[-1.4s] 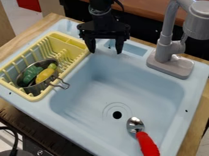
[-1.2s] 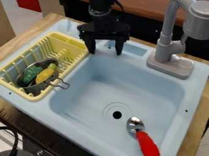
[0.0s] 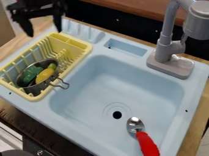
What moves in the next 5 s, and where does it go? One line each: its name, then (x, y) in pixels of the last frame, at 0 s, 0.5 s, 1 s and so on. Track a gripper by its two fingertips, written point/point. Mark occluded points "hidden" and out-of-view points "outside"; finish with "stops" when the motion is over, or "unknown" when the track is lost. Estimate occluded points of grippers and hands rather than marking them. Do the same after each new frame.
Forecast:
steel saucepan: (40, 77) (40, 77) (40, 77) (40, 78) (40, 78) (40, 78) (41, 77) (41, 78) (42, 75) (45, 70) (54, 54)
green toy pepper: (32, 74) (32, 74) (32, 74) (32, 74) (32, 73) (30, 72) (31, 69) (37, 70) (37, 68) (39, 61) (47, 45)
yellow toy lemon: (45, 76) (45, 76) (44, 77) (41, 79) (41, 79) (38, 80) (39, 78) (41, 80) (44, 78) (47, 74) (57, 61)
black robot gripper: (31, 37)/(60, 32) (41, 44)/(67, 35) (45, 56)/(69, 46) (50, 70)/(73, 59) (53, 73)/(74, 61) (52, 75)/(73, 63) (56, 72)/(70, 66) (57, 70)/(64, 68) (55, 64)/(61, 63) (58, 57)/(64, 56) (67, 42)/(73, 40)

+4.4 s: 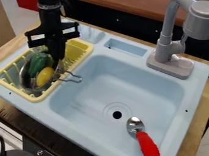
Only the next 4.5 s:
steel saucepan: (43, 73) (52, 57) (68, 43) (83, 42) (104, 43) (112, 38) (117, 39) (119, 41) stops
green toy pepper: (38, 64) (46, 48) (61, 36) (77, 35) (98, 36) (107, 29) (113, 31) (115, 33) stops
yellow toy lemon: (45, 77) (55, 64) (72, 49) (90, 50) (111, 50) (116, 44) (120, 44) stops
black robot gripper: (56, 61)/(62, 59) (65, 45)/(71, 44) (80, 28)/(86, 26) (100, 34)/(105, 32) (119, 37)/(124, 35) (129, 34)/(135, 32) (135, 37)/(140, 35) (136, 40)/(143, 37) (131, 34)/(151, 31) (114, 28)/(142, 22)

